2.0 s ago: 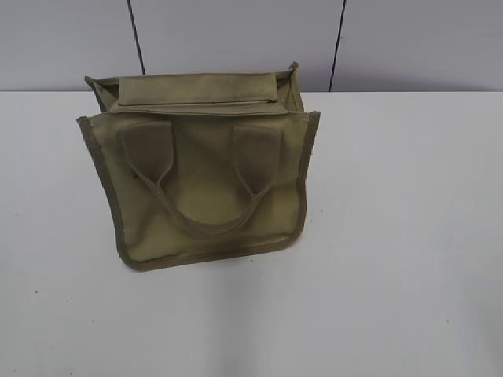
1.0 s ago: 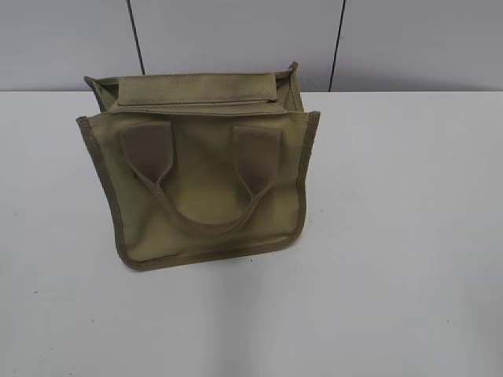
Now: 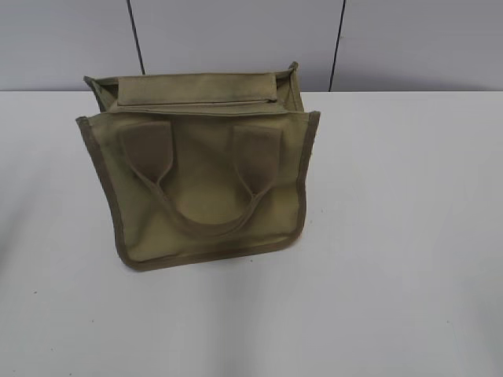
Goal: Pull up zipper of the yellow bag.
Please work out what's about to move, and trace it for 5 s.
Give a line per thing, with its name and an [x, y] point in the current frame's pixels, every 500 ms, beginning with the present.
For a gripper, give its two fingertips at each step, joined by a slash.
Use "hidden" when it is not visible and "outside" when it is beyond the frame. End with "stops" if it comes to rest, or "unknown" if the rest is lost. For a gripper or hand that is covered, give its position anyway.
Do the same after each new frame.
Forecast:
robot's left gripper: outside [16, 130]/[39, 134] [88, 157]/[102, 163] [111, 157]/[123, 164] [119, 167]/[135, 176] [129, 169]/[145, 179] [132, 166]/[139, 170] [121, 145]/[121, 146] [78, 90]/[79, 90] [75, 82]/[75, 83] [70, 74]/[71, 75]

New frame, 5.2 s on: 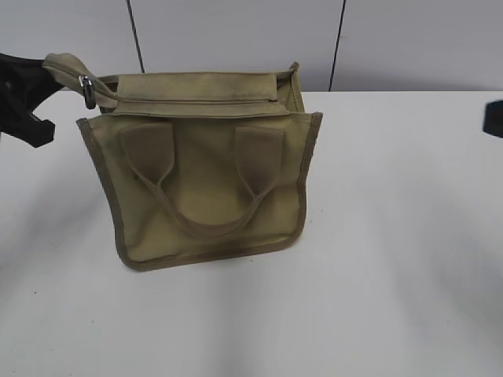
robot's left gripper: [65, 72]/[66, 72] [64, 71]/[65, 72] [64, 72]/[65, 72] [64, 72]/[65, 72] [63, 68]/[64, 69] [63, 69]/[63, 69] [57, 63]/[58, 63] [57, 60]/[57, 60] [58, 52]/[58, 52] [59, 51]/[59, 51] [61, 46]/[61, 46]
robot's right gripper: [493, 121]/outside [214, 68]/[255, 55] [78, 96]/[115, 86] [75, 96]/[102, 94] [89, 100]/[90, 100] [85, 100]/[85, 100] [107, 86]/[107, 86] [134, 101]/[142, 100] [76, 90]/[99, 85] [86, 94]/[99, 91] [90, 94]/[98, 93]

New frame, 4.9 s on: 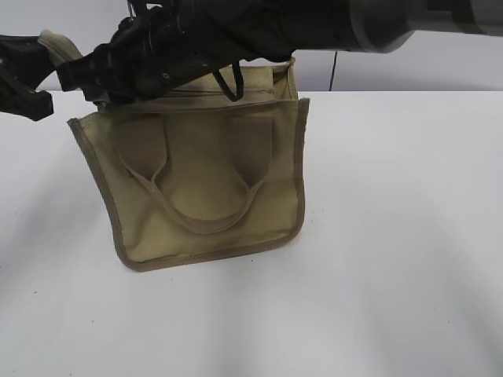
yellow canvas bag: [192, 162] [199, 165] [200, 166] [202, 165] [204, 165] [203, 166] stops
robot's left gripper: [61, 46]/[61, 46] [62, 46]/[62, 46] [62, 48]/[62, 48] [59, 54]/[60, 54] [57, 59]/[58, 59] [51, 81]/[55, 82] [12, 212]/[54, 214] outside/[25, 231] outside stops
robot's right gripper: [91, 91]/[98, 90] [104, 97]/[111, 96] [127, 93]/[134, 92] [201, 115]/[207, 113] [283, 114]/[288, 112] [296, 102]/[304, 99] [293, 84]/[331, 69] [405, 107]/[449, 81] outside stops

